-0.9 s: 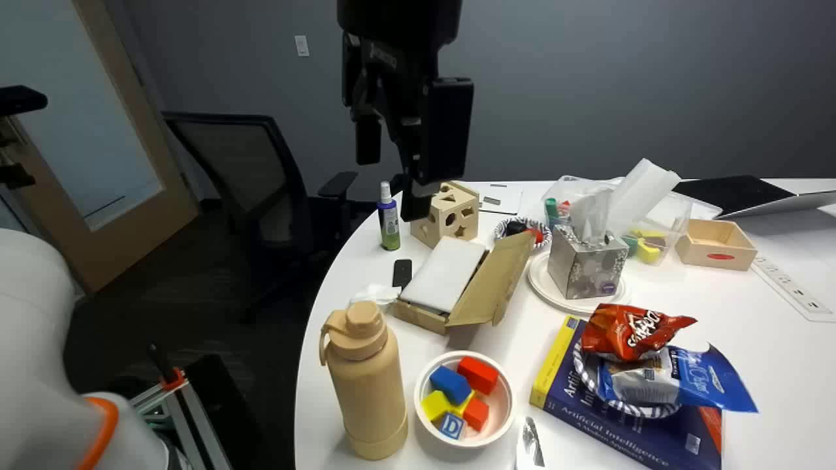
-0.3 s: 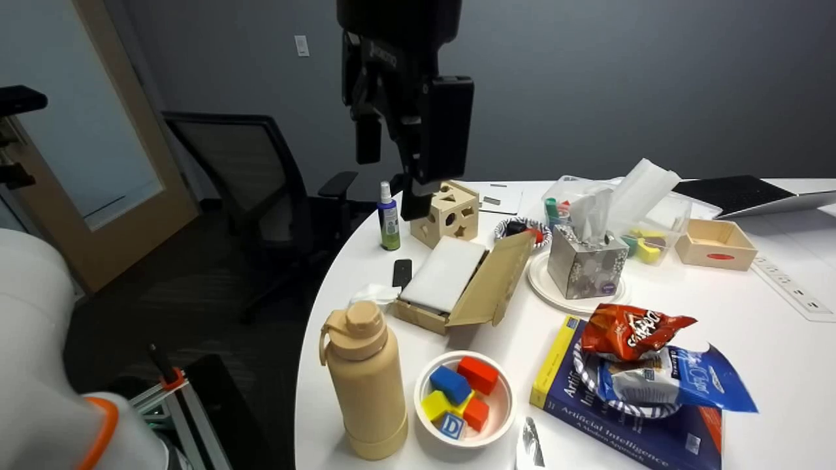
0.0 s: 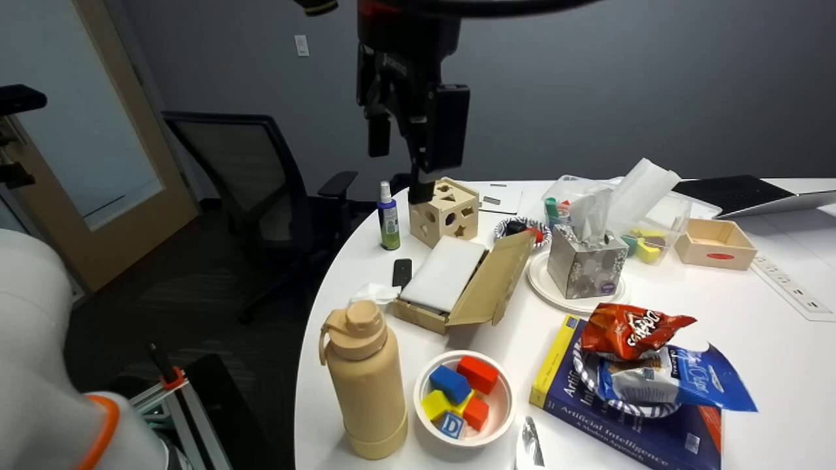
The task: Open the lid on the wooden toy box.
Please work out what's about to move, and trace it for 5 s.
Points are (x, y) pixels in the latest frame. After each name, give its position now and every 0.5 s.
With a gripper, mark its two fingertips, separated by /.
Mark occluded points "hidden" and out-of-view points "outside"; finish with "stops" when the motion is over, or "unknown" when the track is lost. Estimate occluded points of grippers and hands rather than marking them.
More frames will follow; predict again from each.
gripper: (422, 204)/(382, 161) (401, 154)/(375, 134) (391, 157)/(373, 141) (415, 169)/(398, 158) (423, 175)/(408, 165) (433, 190)/(418, 181) (444, 194)/(430, 185) (442, 201)/(428, 192) (444, 203)/(430, 195) stops

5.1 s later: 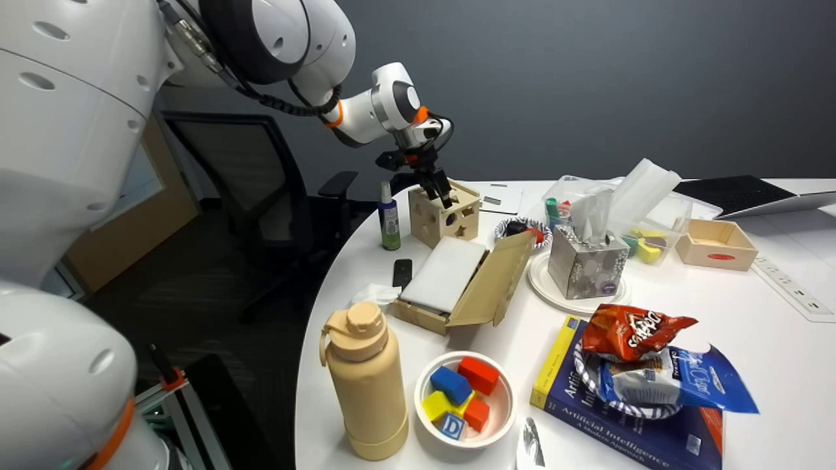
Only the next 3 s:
wooden lid with shape cutouts: (447, 196) (452, 199) (459, 202) (465, 204) stops
gripper: (450, 206)/(436, 201) (455, 209)/(442, 204) (462, 210)/(448, 205) (467, 212)/(453, 208) (469, 213)/(457, 209) (471, 210)/(459, 205) (476, 201)/(463, 196)

